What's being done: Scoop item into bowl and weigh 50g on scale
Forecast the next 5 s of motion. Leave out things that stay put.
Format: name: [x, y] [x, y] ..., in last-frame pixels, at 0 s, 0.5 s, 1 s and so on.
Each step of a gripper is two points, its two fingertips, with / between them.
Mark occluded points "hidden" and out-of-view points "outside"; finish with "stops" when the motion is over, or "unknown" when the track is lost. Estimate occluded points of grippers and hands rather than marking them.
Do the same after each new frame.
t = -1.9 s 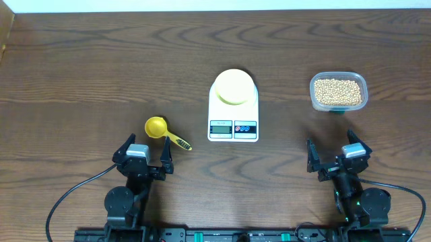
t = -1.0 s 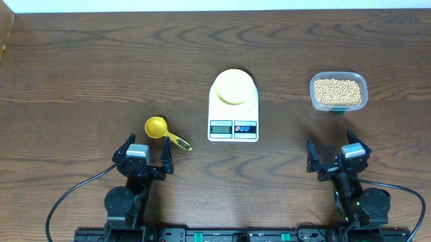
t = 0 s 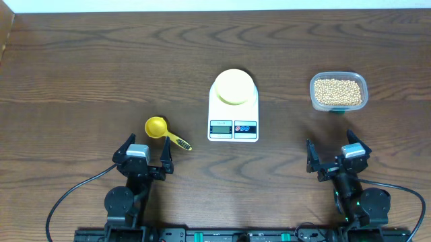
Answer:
robot's left gripper: [136, 135]/[168, 138] [136, 135]/[168, 138] [136, 135]/[168, 138] [137, 139]/[167, 141] [136, 140]/[166, 140] [140, 141]/[169, 142] [140, 147]/[169, 148] [140, 147]/[169, 148] [140, 147]/[169, 148] [136, 141]/[167, 141] [141, 129]/[171, 128]

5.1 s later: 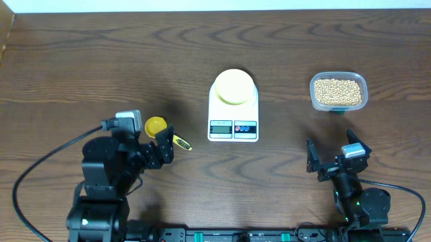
robot's left gripper: [141, 130]/[171, 128] [105, 125]/[142, 115] [114, 113]/[151, 106] [118, 122]/[142, 107] [137, 131]/[151, 120] [141, 141]/[153, 131] [141, 141]/[154, 131] [141, 140]/[154, 130] [142, 135]/[154, 125] [145, 142]/[155, 134] [149, 138]/[151, 136]

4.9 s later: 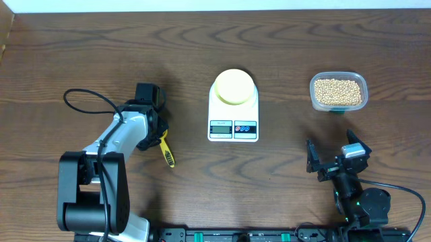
yellow measuring scoop: [162, 139] [162, 139] [162, 135] [164, 133] [166, 129] [166, 129] [166, 129] [166, 129] [165, 130] [160, 122] [154, 136]
robot's left gripper: [149, 137]/[150, 136] [146, 142]/[152, 135] [149, 152]/[152, 139] [151, 152]/[154, 136] [149, 142]/[154, 126] [145, 141]/[150, 127] [145, 140]/[150, 128] [147, 139]/[150, 132] [149, 140]/[150, 138] [146, 135]/[146, 134] [128, 145]/[128, 144]

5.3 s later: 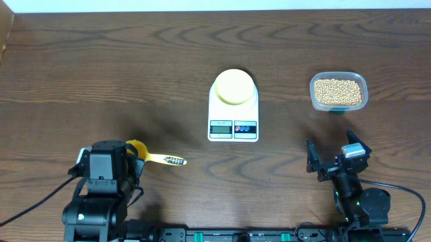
yellow measuring scoop: [150, 156] [168, 155] [171, 154] [171, 154] [172, 153] [172, 152] [172, 151] [173, 149] [174, 147] stops
robot's left gripper: [130, 163]/[130, 162] [150, 164]/[150, 163] [154, 162]/[155, 161] [155, 161]/[156, 160] [155, 161]/[156, 160] [155, 160]/[156, 159] [155, 160]/[156, 159] [157, 160]/[157, 159] [159, 159]/[160, 158] [160, 156]/[160, 155] [161, 156]/[161, 155]
robot's right gripper: [308, 140]/[345, 131] [308, 140]/[345, 131] [305, 139]/[331, 135] [289, 154]/[297, 151] [288, 154]/[298, 152] [286, 146]/[301, 156] [283, 139]/[302, 148] [267, 144]/[284, 143] [237, 150]/[256, 147] [199, 146]/[216, 146] [184, 151]/[196, 151]

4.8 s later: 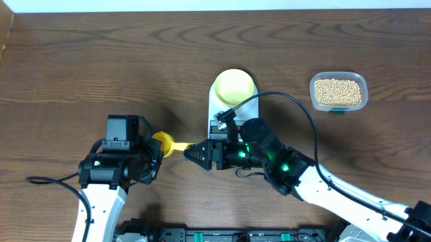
yellow measuring scoop: [174, 146] [179, 147] [181, 148] [182, 149] stops
robot's left gripper: [160, 156]/[160, 155] [165, 156]/[166, 155] [169, 157]/[169, 156] stops
robot's right gripper: [185, 152]/[199, 152] [185, 149]/[194, 150] [187, 149]/[192, 150] [186, 152]/[189, 152] stops

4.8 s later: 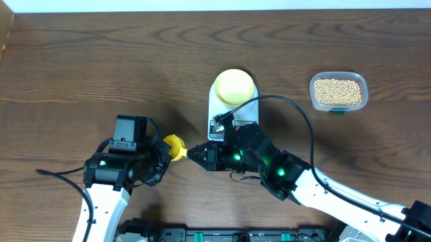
yellow measuring scoop: [184, 151] [184, 151] [185, 153] [232, 151] [265, 162] [273, 172] [283, 163] [307, 133] [326, 118] stops
robot's left gripper: [169, 158]/[170, 157] [169, 158]/[170, 157] [168, 161]/[172, 154] [165, 168]/[174, 147] [161, 171]/[173, 145] [161, 175]/[172, 150] [161, 165]/[166, 156] [158, 119]/[159, 118] [222, 127]/[223, 127] [242, 123]/[243, 123] [239, 124]/[240, 124]
robot's right gripper: [188, 153]/[190, 153] [189, 153]/[189, 153] [191, 155]/[191, 155] [233, 153]/[233, 153] [269, 166]/[269, 166] [280, 178]/[280, 178] [284, 174]/[284, 174] [310, 136]/[310, 136] [327, 124]/[327, 124] stops

